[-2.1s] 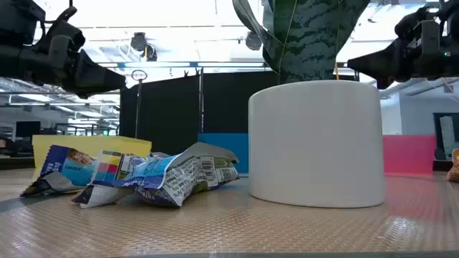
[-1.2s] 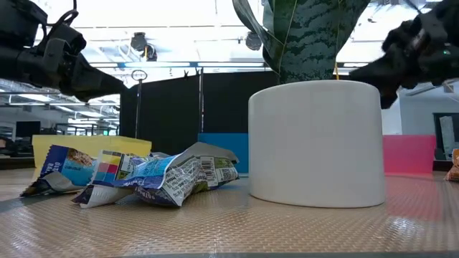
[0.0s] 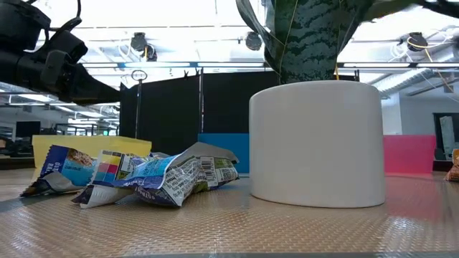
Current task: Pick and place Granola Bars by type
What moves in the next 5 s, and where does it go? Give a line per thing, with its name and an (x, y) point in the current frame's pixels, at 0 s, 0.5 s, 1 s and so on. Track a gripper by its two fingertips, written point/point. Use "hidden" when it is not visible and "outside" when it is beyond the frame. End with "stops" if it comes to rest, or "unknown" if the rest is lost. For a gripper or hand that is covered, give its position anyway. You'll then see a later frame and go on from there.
blue and orange snack packet: hidden hidden hidden hidden hidden hidden hidden hidden (442, 156) (366, 74) (346, 92)
blue and orange snack packet: (455, 167) (455, 167) (455, 167) (455, 167) (452, 167) (446, 168) (446, 168) (446, 168) (446, 168) (432, 165) (439, 168)
robot's right gripper: outside outside outside outside outside outside outside outside outside (358, 79)/(358, 79) (351, 98)/(351, 98)

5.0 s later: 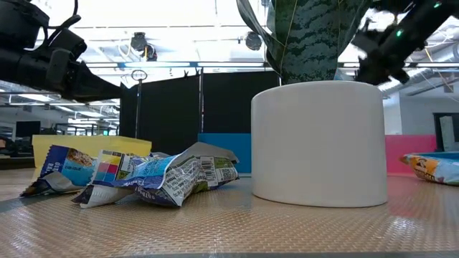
blue and orange snack packet: (439, 168) (439, 168) (439, 168) (439, 168) (439, 168) (439, 168) (430, 154) (391, 116) (359, 103) (367, 118) hidden
robot's right gripper: (351, 98)/(351, 98) (357, 123)/(360, 123) (340, 95)/(343, 104) (391, 94)/(394, 103) (444, 155)/(447, 159) (439, 165)/(441, 169) (409, 156)/(409, 156) (342, 68)/(342, 68) (365, 84)/(365, 84) (370, 110)/(370, 110) (351, 104)/(355, 107)

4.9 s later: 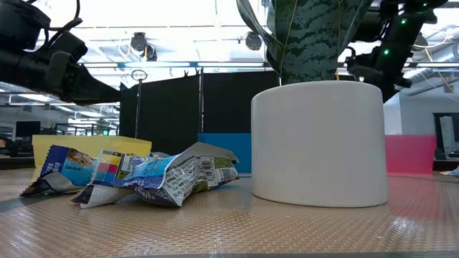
blue and orange snack packet: (455, 172) (455, 172) (455, 172) (455, 172) (451, 168) (433, 146) (415, 124) (404, 110) hidden hidden hidden
robot's right gripper: (360, 112)/(364, 112) (366, 62)/(367, 71) (441, 93)/(444, 102) outside outside outside (426, 152)/(426, 152) (356, 78)/(356, 78) (344, 87)/(344, 87) (339, 118)/(341, 119) (369, 56)/(369, 73)

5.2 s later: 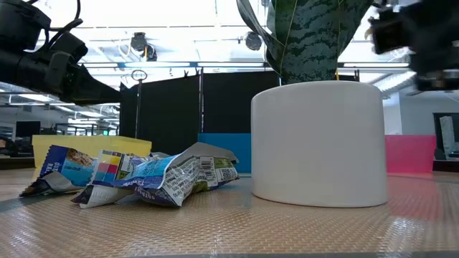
blue and orange snack packet: hidden hidden hidden hidden (437, 102) (395, 97) (372, 109) hidden hidden hidden hidden
robot's right gripper: (420, 58)/(421, 76) outside outside outside (453, 116)/(453, 116) (372, 80)/(372, 80) (366, 80)/(366, 80) (375, 127)/(375, 127) (369, 124)/(374, 124) (328, 47)/(326, 58) (347, 54)/(345, 61)

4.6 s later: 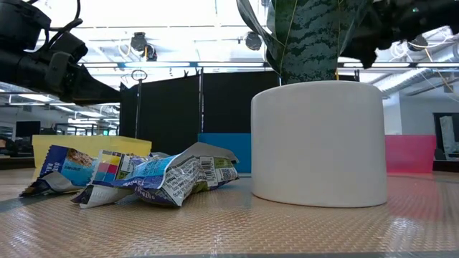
small wrapped granola bar: hidden hidden hidden hidden hidden hidden hidden hidden hidden (67, 100) (73, 124)
robot's left gripper: (123, 101)/(122, 98) (123, 101)/(122, 98) (123, 101)/(122, 98) (123, 99)/(122, 95) (121, 114)/(120, 107) (120, 145)/(128, 137) (118, 166)/(129, 161) (126, 159)/(127, 158) (116, 96)/(117, 95) (67, 102)/(69, 102) (73, 125)/(75, 126)
robot's right gripper: (332, 44)/(330, 53) (349, 55)/(348, 62) (350, 71)/(349, 75) (349, 84)/(347, 88) stops

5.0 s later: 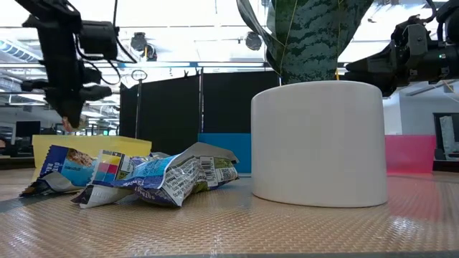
small wrapped granola bar: (159, 161) (159, 161) (159, 161) (159, 161) (159, 161) (159, 161) (161, 161) (171, 150) (138, 121) (105, 117) (86, 135)
robot's left gripper: (73, 125)/(75, 126) (96, 131)/(106, 130) (147, 126)/(154, 117) (145, 156)/(154, 151) (156, 154)/(165, 147) (150, 156)/(160, 152) (148, 159)/(150, 158) (163, 143)/(163, 143) (137, 104)/(137, 104) (86, 115)/(87, 115) (67, 139)/(68, 139)

